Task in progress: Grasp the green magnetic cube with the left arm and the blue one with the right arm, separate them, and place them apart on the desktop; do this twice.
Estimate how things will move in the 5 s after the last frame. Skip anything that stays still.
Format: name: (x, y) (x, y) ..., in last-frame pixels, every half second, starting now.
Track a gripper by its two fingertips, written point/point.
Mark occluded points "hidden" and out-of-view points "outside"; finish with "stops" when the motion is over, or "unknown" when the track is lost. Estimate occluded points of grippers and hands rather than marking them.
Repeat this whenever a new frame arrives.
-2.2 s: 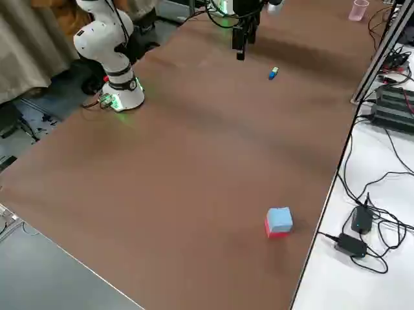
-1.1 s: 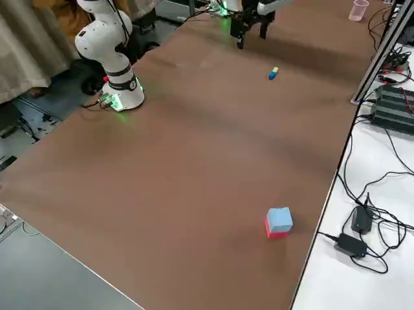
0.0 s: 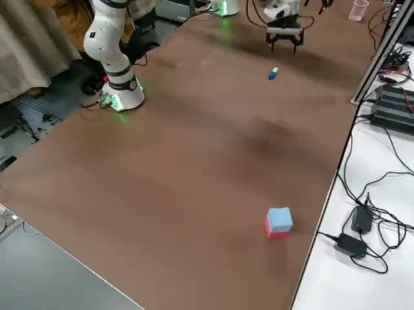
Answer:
left gripper: (272, 52)/(294, 53) (269, 58)/(287, 63) (267, 63)/(283, 69) (266, 65)/(282, 71) (265, 68)/(280, 74) (264, 72)/(279, 77) (264, 74)/(277, 79) (267, 74)/(275, 77) stops
right gripper: (305, 6)/(320, 14) (295, 26)/(309, 34) (289, 41)/(302, 48) (287, 49)/(301, 56) (282, 56)/(295, 63) (275, 63)/(287, 70) (272, 67)/(281, 73) (273, 68)/(279, 71) stops

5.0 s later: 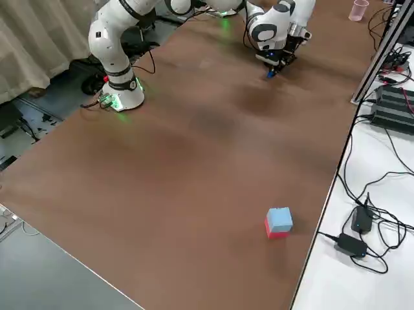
green magnetic cube: hidden (298, 60) (308, 62) (318, 65) (325, 66) stops
right gripper: (272, 67)/(278, 70) (295, 60)/(301, 62) (304, 57)/(314, 58) (313, 54)/(327, 54) (311, 55)/(326, 55) (291, 60)/(304, 63) (270, 66)/(281, 70) (270, 67)/(279, 71) (269, 67)/(277, 71) stops

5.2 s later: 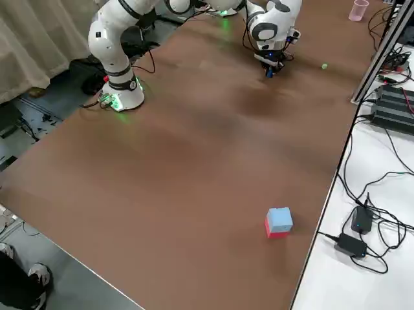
left gripper: (266, 75)/(272, 77) (266, 75)/(272, 77) (266, 75)/(272, 77) (266, 75)/(273, 77) (265, 73)/(274, 77) (264, 71)/(276, 76) (263, 70)/(278, 76) (263, 69)/(279, 75) (259, 70)/(276, 76) (257, 75)/(275, 81) (256, 77)/(274, 84)
right gripper: (269, 68)/(275, 72) (269, 68)/(275, 72) (270, 68)/(275, 72) (270, 67)/(275, 70) (270, 60)/(275, 63) (270, 52)/(275, 55) (256, 42)/(261, 45) (234, 29)/(239, 32) (225, 27)/(230, 30) (243, 31)/(253, 35) (259, 40)/(271, 46)

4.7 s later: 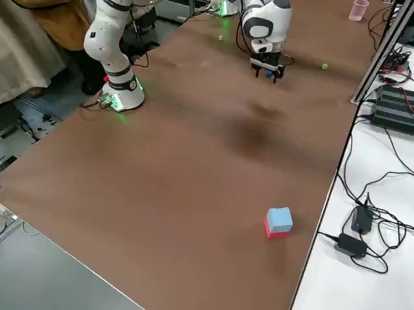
left gripper: (256, 77)/(274, 83) (256, 78)/(274, 84) (256, 78)/(273, 85) (256, 78)/(273, 85) (256, 78)/(273, 85) (256, 78)/(273, 85) (256, 77)/(273, 84) (257, 75)/(274, 81) (260, 71)/(276, 76) (262, 66)/(278, 72) (263, 65)/(279, 71)
right gripper: (253, 32)/(265, 38) (262, 45)/(275, 51) (269, 57)/(282, 64) (267, 66)/(280, 73) (267, 67)/(279, 74) (267, 69)/(277, 75) (267, 71)/(276, 75) (269, 71)/(275, 74) (271, 70)/(277, 73) (273, 69)/(278, 72) (273, 67)/(279, 70)

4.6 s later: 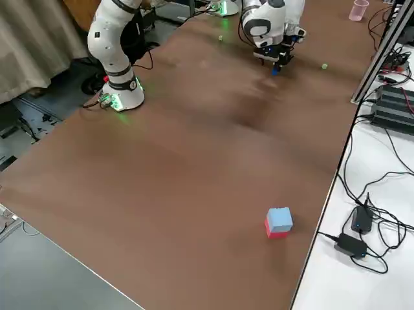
blue magnetic cube: (276, 70) (276, 68) (276, 67) (276, 65) (276, 65) (276, 66) (276, 67) (272, 67) (268, 67) (258, 69) (250, 73)
blue magnetic cube: (274, 72) (274, 71) (274, 69) (274, 68) (274, 68) (273, 68) (274, 68) (264, 67) (255, 66) (235, 63) (216, 62)
left gripper: (263, 65)/(279, 71) (264, 65)/(279, 71) (264, 65)/(278, 70) (266, 65)/(278, 70) (268, 67)/(277, 70) (270, 68)/(276, 71) (271, 68)/(277, 71) (262, 68)/(267, 69) (252, 67)/(258, 67) (233, 65)/(239, 64) (213, 64)/(219, 63)
right gripper: (273, 68)/(279, 72) (273, 67)/(279, 70) (273, 65)/(279, 68) (274, 64)/(279, 67) (273, 64)/(279, 67) (273, 65)/(279, 67) (273, 65)/(279, 68) (269, 65)/(275, 68) (266, 66)/(272, 68) (256, 68)/(262, 71) (253, 67)/(261, 70)

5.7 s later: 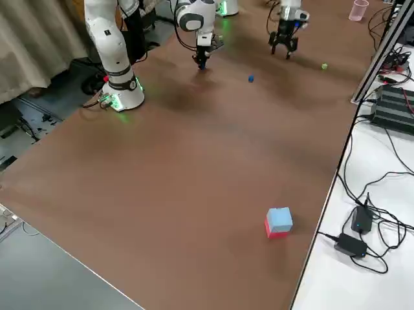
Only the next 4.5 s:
blue magnetic cube: (251, 79) (251, 79) (251, 79) (251, 79) (251, 79) (251, 79) (253, 79) (255, 78) (266, 75) (285, 70)
left gripper: (200, 68)/(204, 66) (199, 68)/(203, 65) (202, 66)/(211, 59) (209, 65)/(220, 57) (227, 72)/(235, 66) (245, 79)/(251, 74) (250, 80)/(256, 76) (253, 80)/(257, 76) (264, 77)/(268, 73) (282, 71)/(287, 68)
right gripper: (272, 54)/(287, 59) (300, 14)/(314, 19) outside outside outside outside outside outside outside outside

